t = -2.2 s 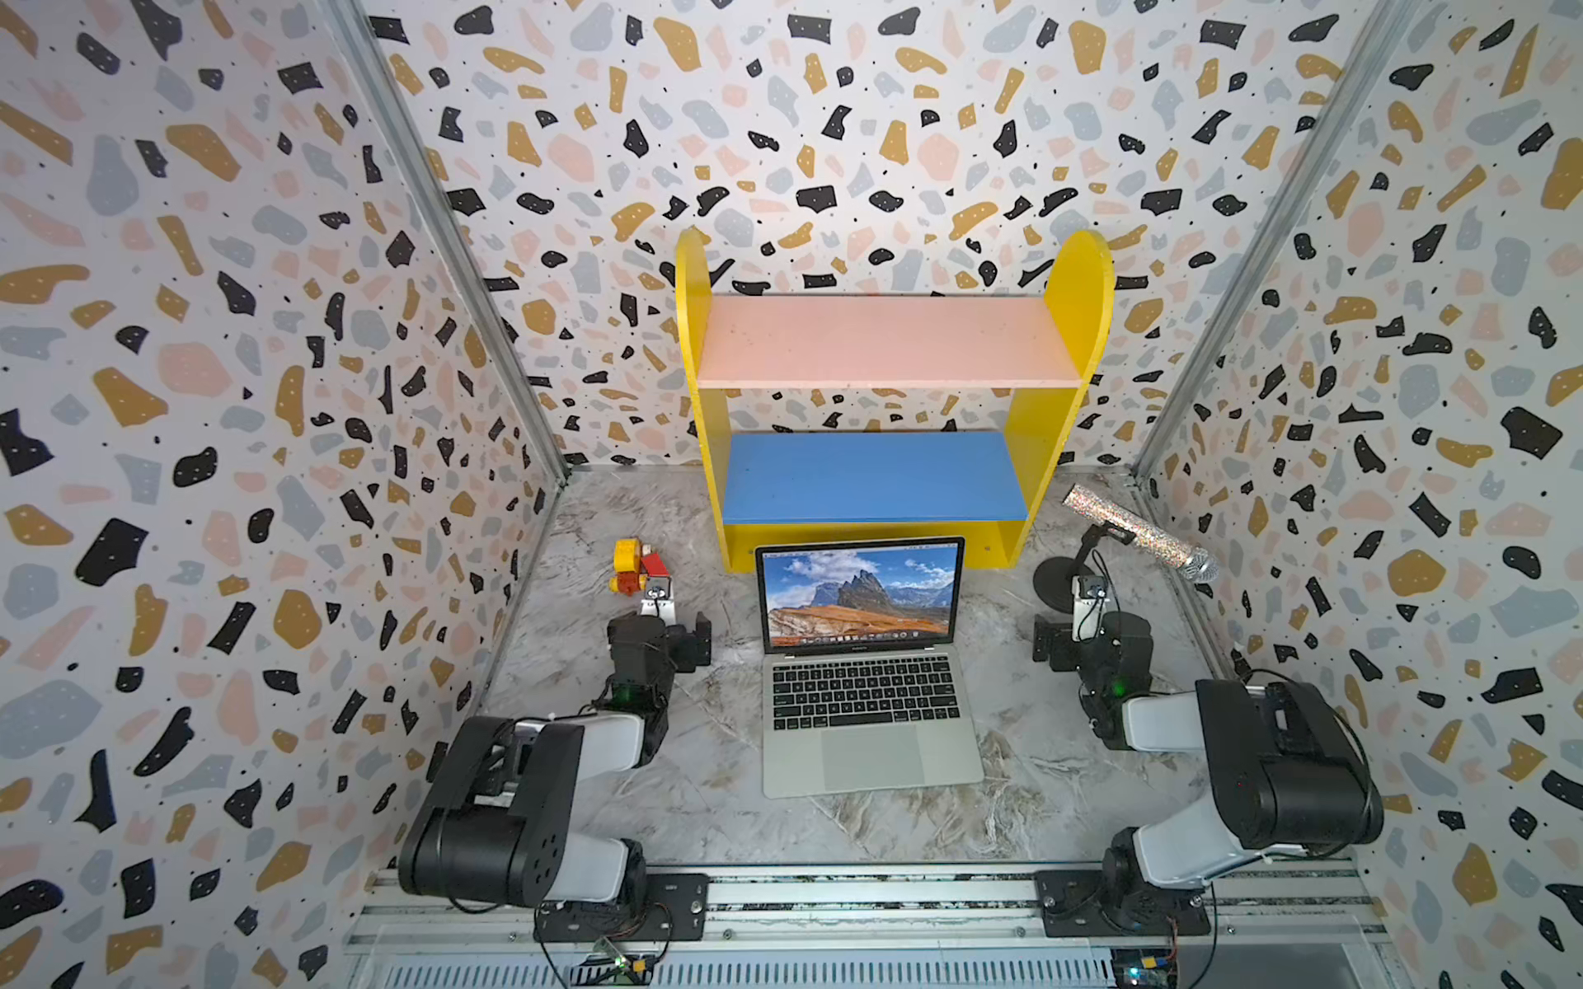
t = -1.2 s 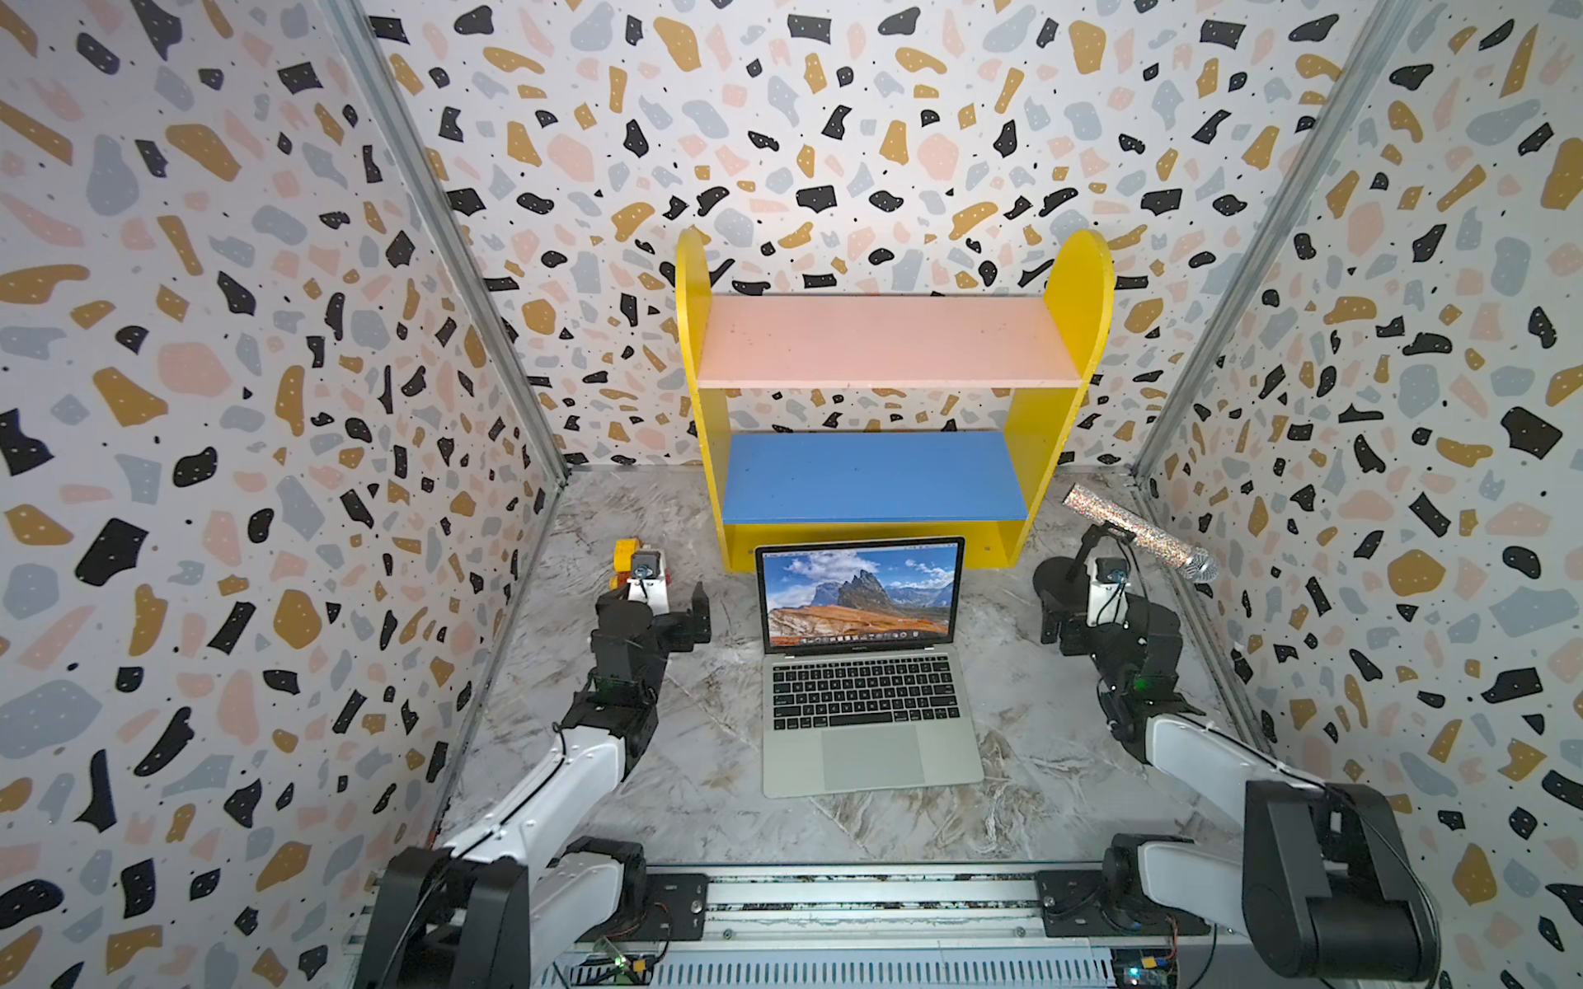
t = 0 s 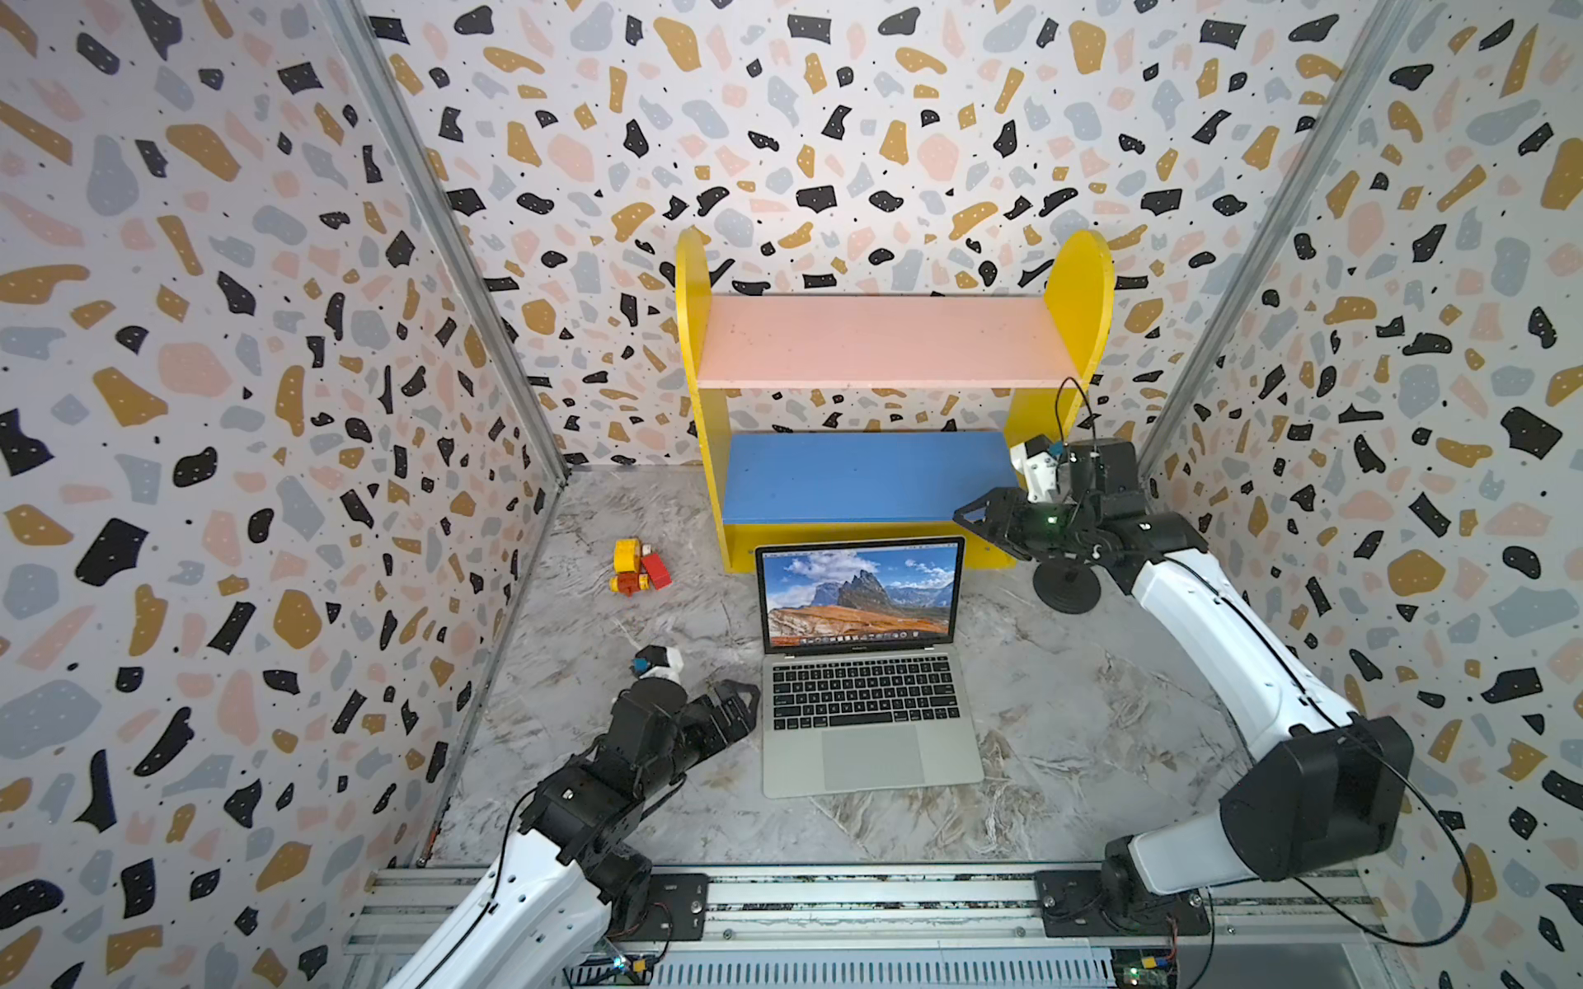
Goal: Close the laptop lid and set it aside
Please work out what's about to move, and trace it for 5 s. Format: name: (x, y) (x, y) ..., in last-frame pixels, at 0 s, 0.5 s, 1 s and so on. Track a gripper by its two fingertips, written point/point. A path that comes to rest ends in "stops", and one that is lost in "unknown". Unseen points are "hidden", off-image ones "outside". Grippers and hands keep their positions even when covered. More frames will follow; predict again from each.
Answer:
silver laptop: (866, 668) (866, 668) (866, 668) (866, 668) (866, 670) (866, 674) (867, 679) (868, 689) (868, 699) (868, 707) (868, 712)
robot's left gripper: (706, 721)/(756, 691) (765, 771)/(816, 749) (815, 770)/(818, 769) (826, 776)/(828, 776) (827, 777)/(828, 777) (827, 777)/(828, 777) (826, 777)/(828, 777) (824, 775)/(825, 775) (815, 767)/(816, 767) (783, 732)/(785, 731) (761, 723)/(762, 723)
robot's right gripper: (954, 516)/(972, 527) (887, 511)/(900, 514) (865, 503)/(879, 504) (854, 519)/(867, 520) (847, 540)/(858, 539) (846, 547)/(854, 546) (848, 561)/(855, 560) (852, 584)/(857, 583) (859, 607)/(864, 605) (865, 621)/(869, 619) (868, 626)/(871, 625)

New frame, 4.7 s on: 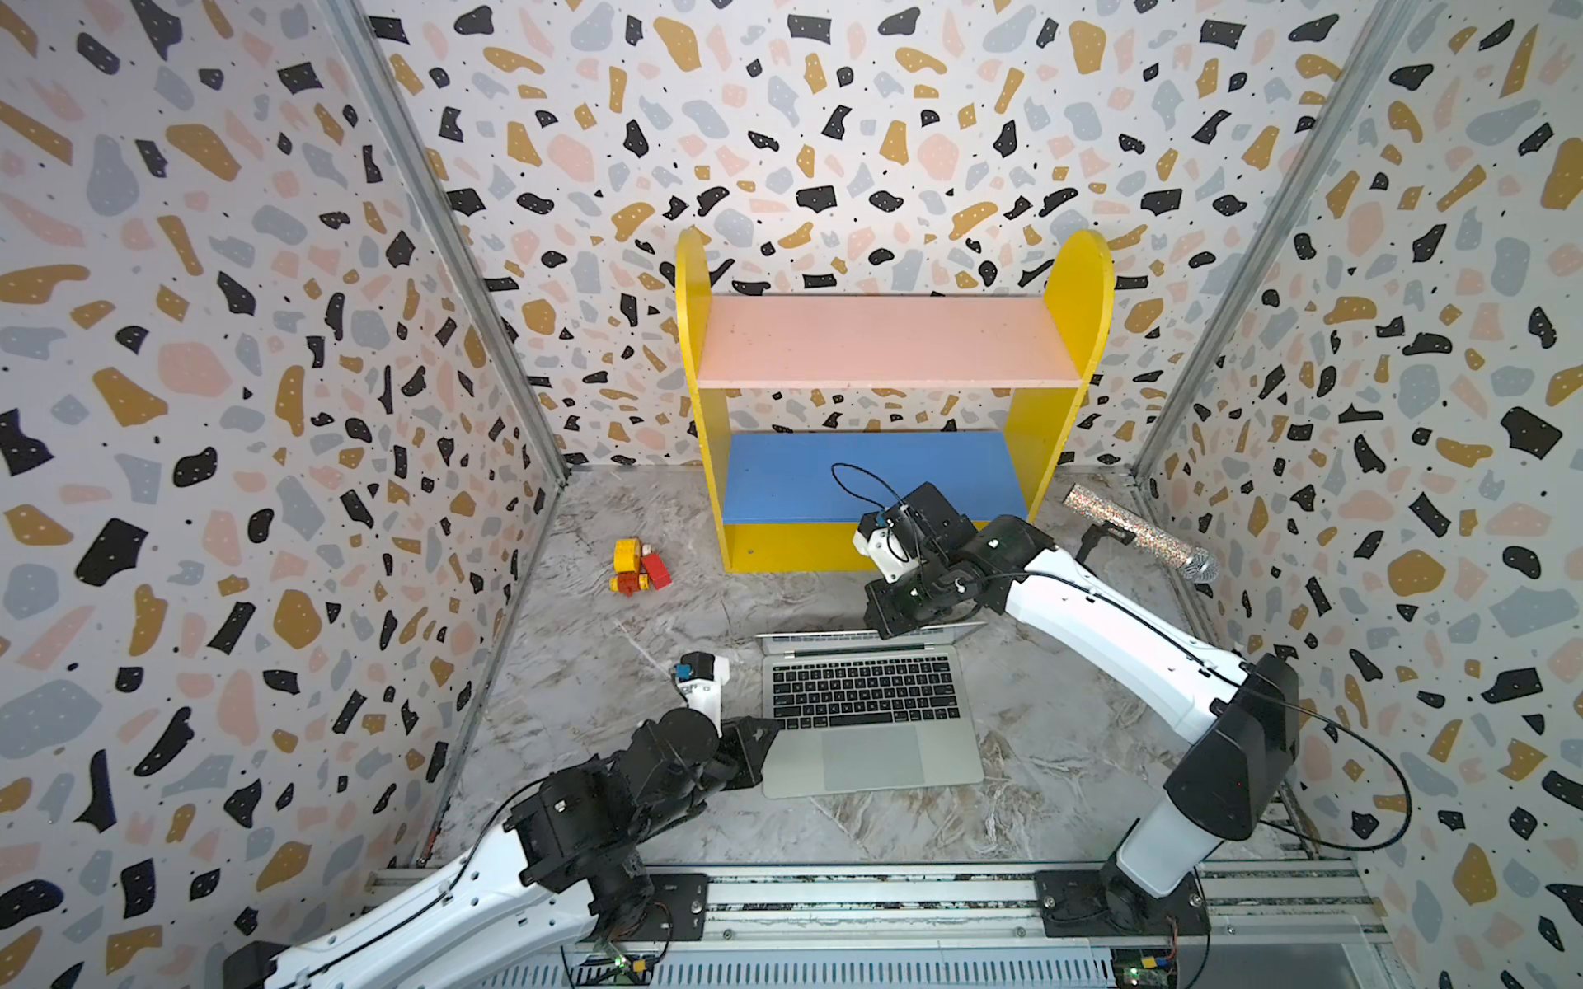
robot's left gripper: (774, 726)/(776, 725) (754, 722)/(755, 722) (729, 712)/(736, 711) (721, 713)/(741, 710) (719, 712)/(739, 710) (716, 712)/(735, 710) (716, 712)/(735, 709) (716, 712)/(735, 709) (721, 710)/(741, 708) stops
robot's right gripper: (866, 624)/(869, 623) (869, 631)/(873, 630) (871, 643)/(874, 642) (870, 650)/(873, 649) (871, 659)/(874, 658) (873, 667)/(876, 666) (877, 683)/(880, 682) (879, 697)/(882, 696) (884, 715)/(886, 714) (889, 734)/(891, 734) (890, 749)/(892, 749)

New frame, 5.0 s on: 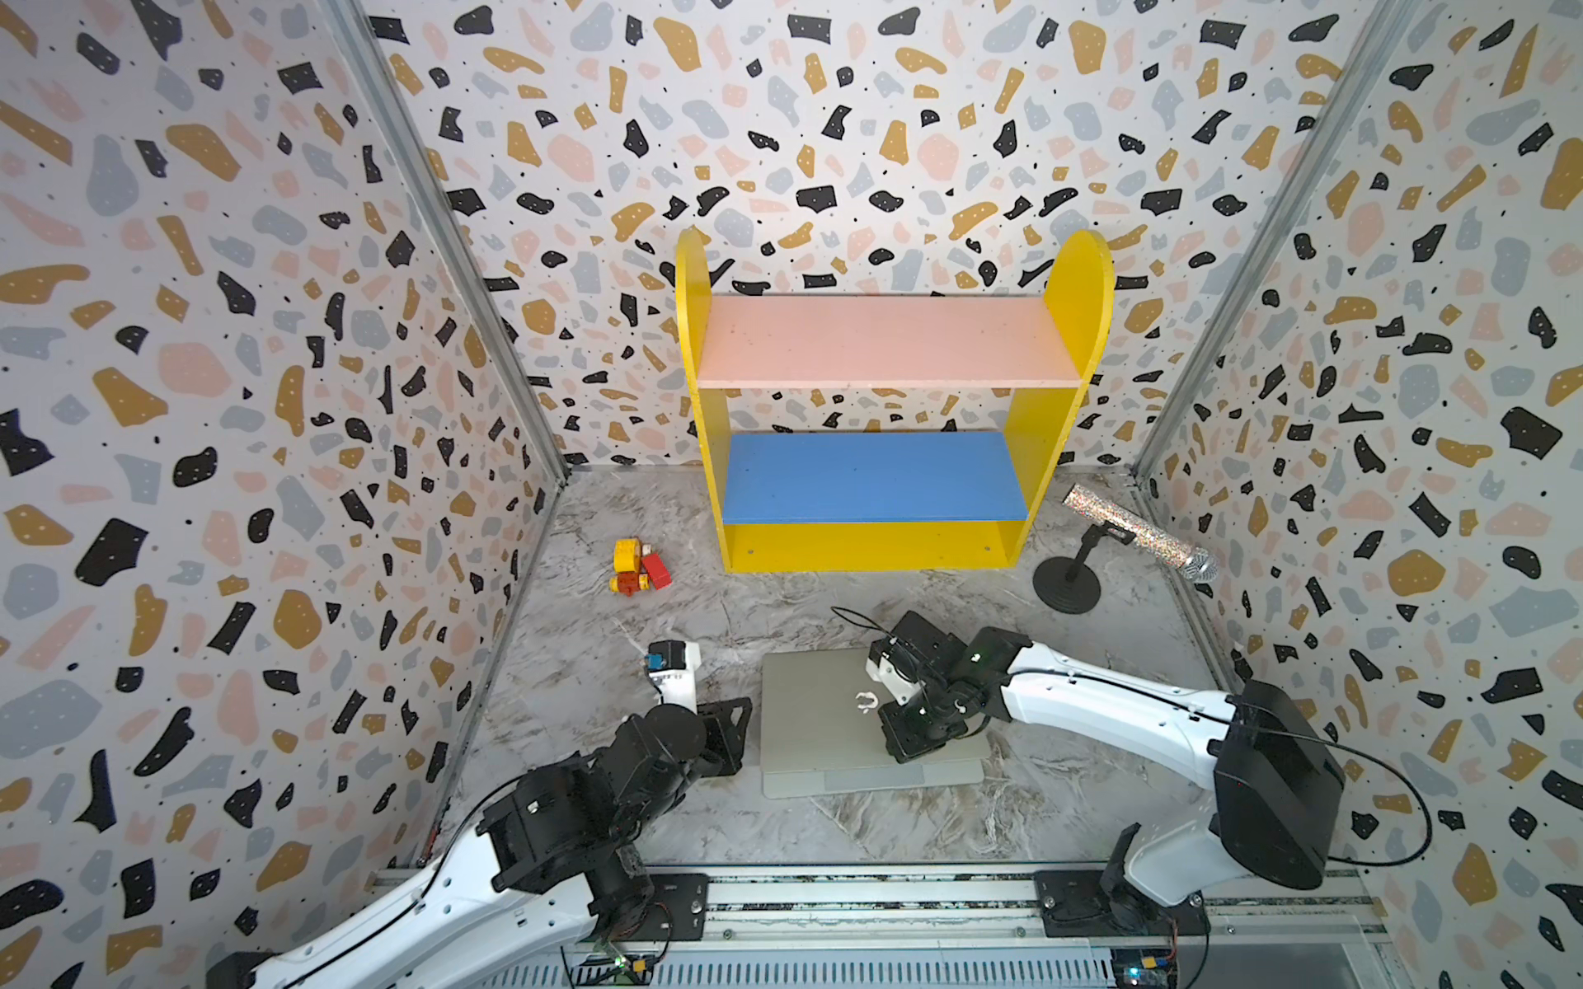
robot's left gripper: (732, 705)/(751, 702) (731, 704)/(750, 702) (729, 708)/(748, 705) (730, 713)/(753, 710) (738, 735)/(789, 725) (736, 760)/(792, 739) (746, 770)/(794, 743) (761, 758)/(798, 735) (770, 755)/(797, 737) (769, 755)/(789, 740) (769, 743)/(784, 731)
robot's right gripper: (890, 751)/(892, 750) (888, 764)/(889, 763) (890, 775)/(891, 774) (892, 760)/(899, 757) (898, 734)/(944, 721) (935, 717)/(987, 730) (941, 717)/(978, 742) (934, 701)/(962, 724) (933, 708)/(952, 730) stops

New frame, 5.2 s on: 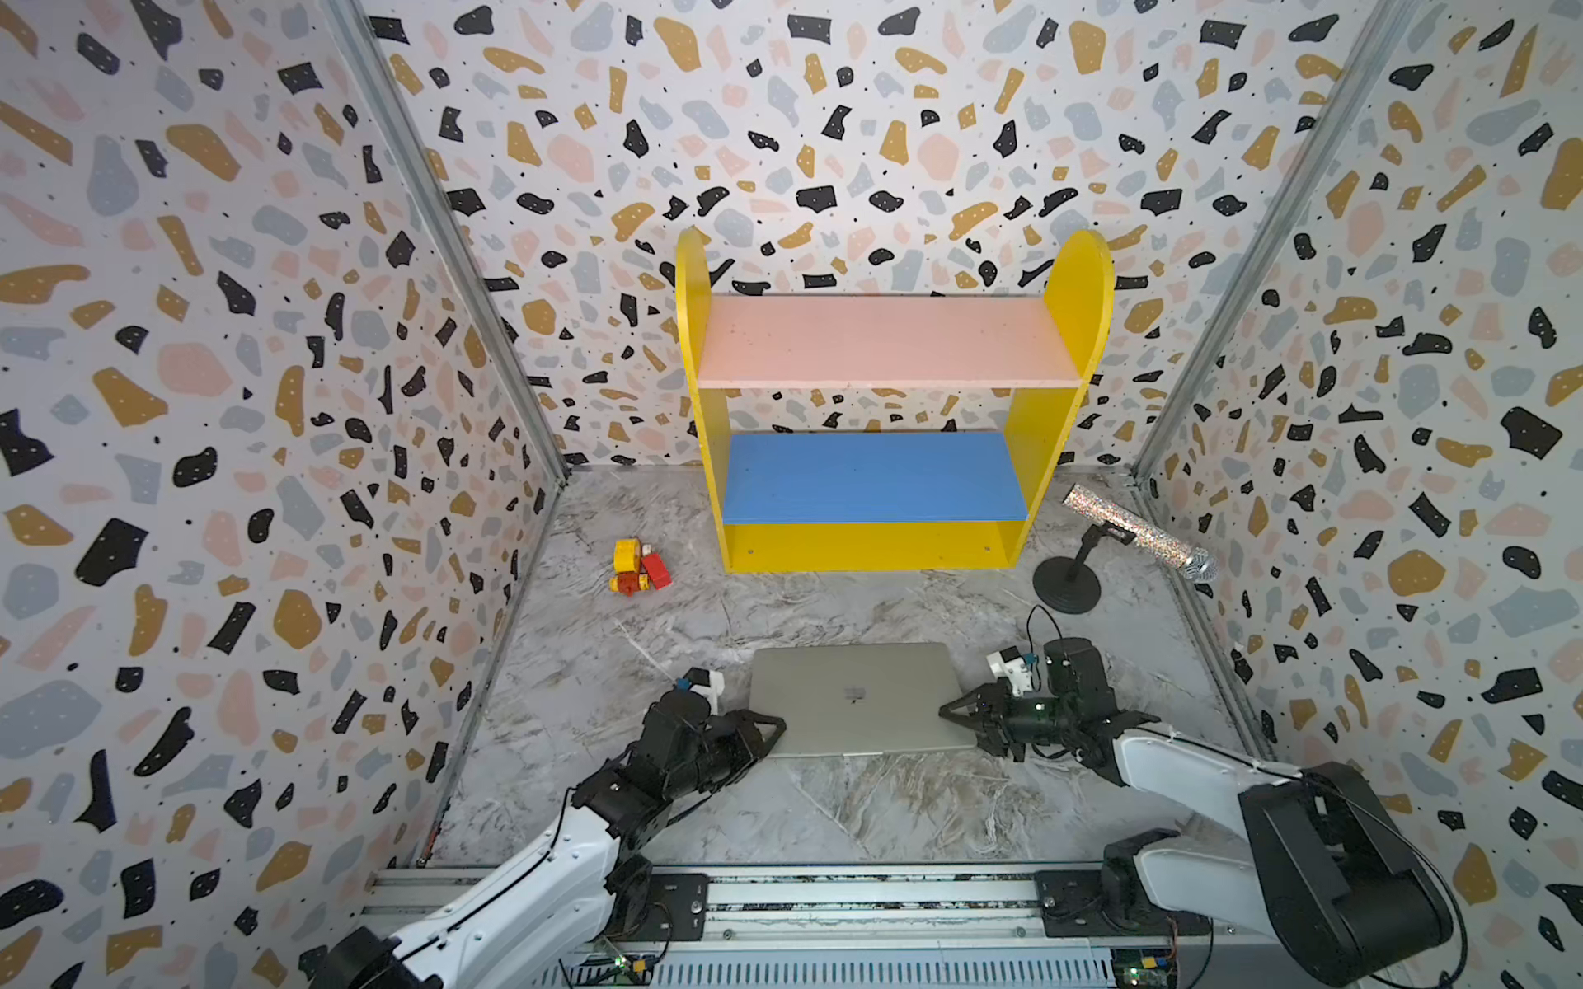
silver laptop: (858, 700) (863, 678) (867, 657) (868, 640) (868, 616) (871, 587) (875, 558) (879, 524) (882, 485) (883, 453) (881, 422)
robot's left gripper: (771, 739)/(784, 727) (774, 721)/(785, 710) (776, 698)/(786, 687) (776, 683)/(785, 673) (774, 655)/(782, 646) (775, 630)/(782, 622) (777, 601)/(784, 593) (779, 566)/(787, 558) (783, 529)/(791, 520) (786, 497)/(794, 487) (783, 465)/(790, 455)
robot's right gripper: (940, 712)/(946, 725) (949, 696)/(954, 706) (957, 674)/(961, 684) (961, 661)/(964, 670) (964, 632)/(967, 642) (970, 607)/(972, 616) (974, 580)/(977, 590) (979, 545)/(982, 554) (985, 503)/(987, 513) (986, 473)/(989, 483) (978, 441)/(980, 451)

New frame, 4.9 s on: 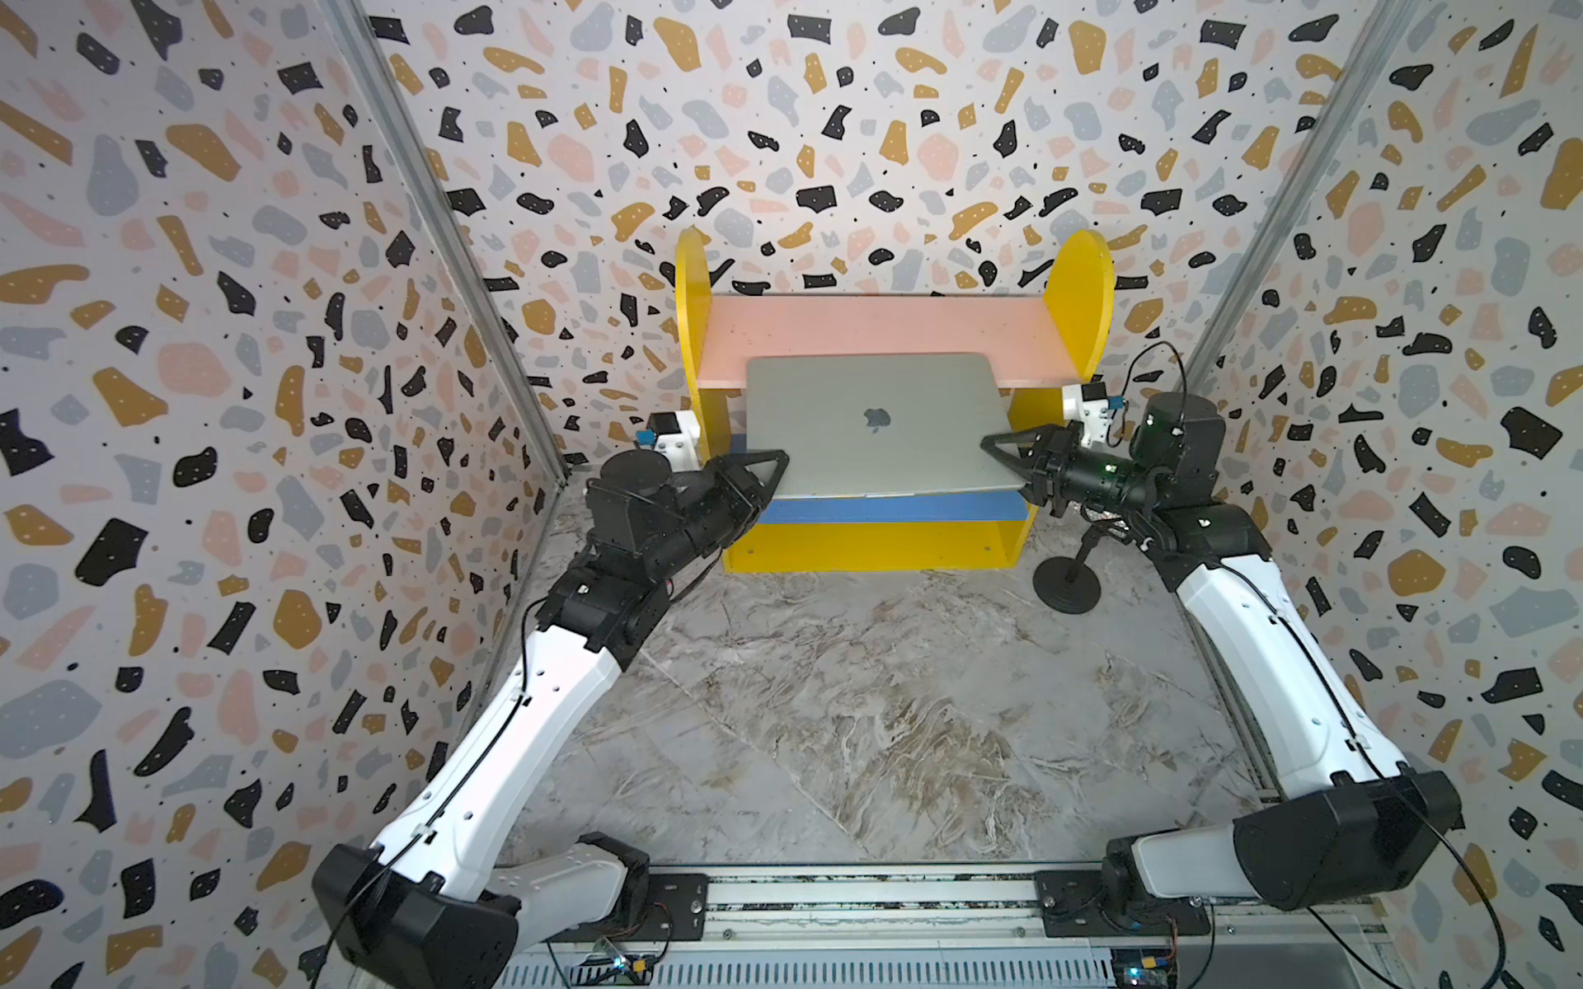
silver laptop: (881, 425) (883, 403) (886, 376) (893, 371) stops
robot's left gripper: (784, 469)/(790, 459) (790, 443)/(795, 433) (797, 412)/(800, 402) (806, 405)/(809, 395) (816, 408)/(824, 380) (816, 411)/(826, 377) (816, 407)/(826, 372) (817, 406)/(826, 371) (818, 404)/(826, 368) (818, 393)/(826, 357) (815, 390)/(823, 352)
robot's right gripper: (979, 444)/(981, 454) (979, 424)/(980, 435) (981, 397)/(981, 410) (974, 384)/(975, 399) (965, 367)/(966, 397) (975, 368)/(979, 410) (990, 379)/(998, 422) (1014, 424)/(1017, 436) (993, 427)/(995, 434) (985, 402)/(987, 410) (985, 402)/(987, 409)

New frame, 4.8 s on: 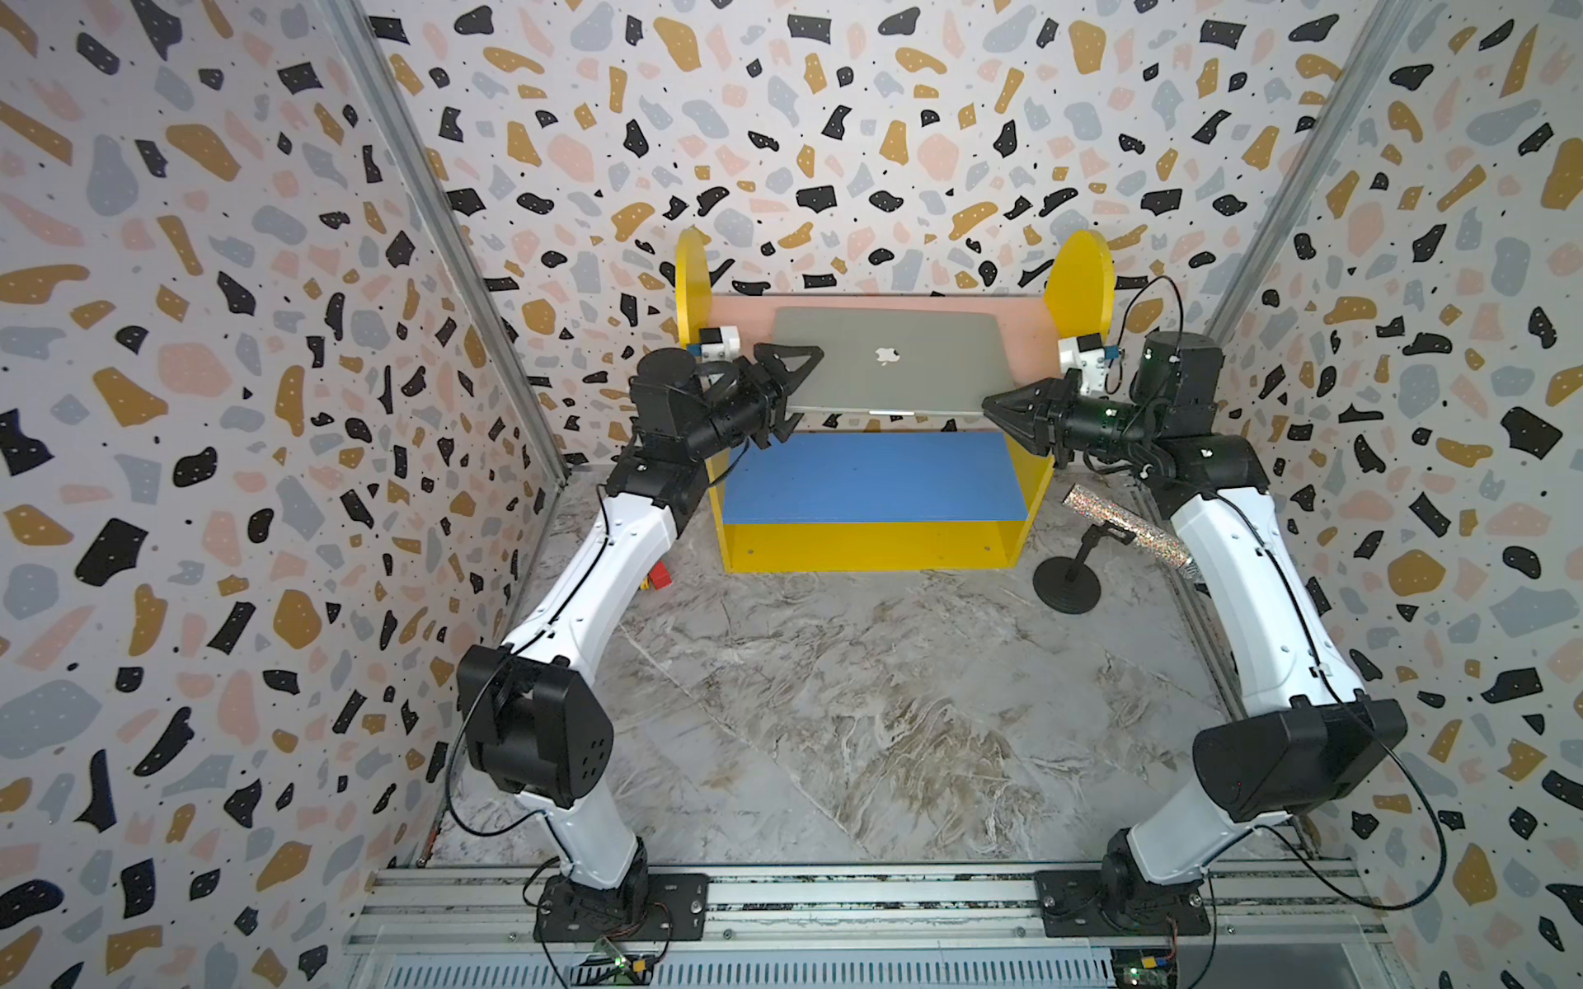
robot's left gripper: (815, 389)/(822, 352) (807, 397)/(815, 357) (794, 418)/(804, 378) (783, 429)/(786, 419) (794, 427)/(795, 425) (800, 417)/(800, 416) (805, 408)/(805, 407) (808, 401)/(808, 400) (807, 393)/(807, 392) stops

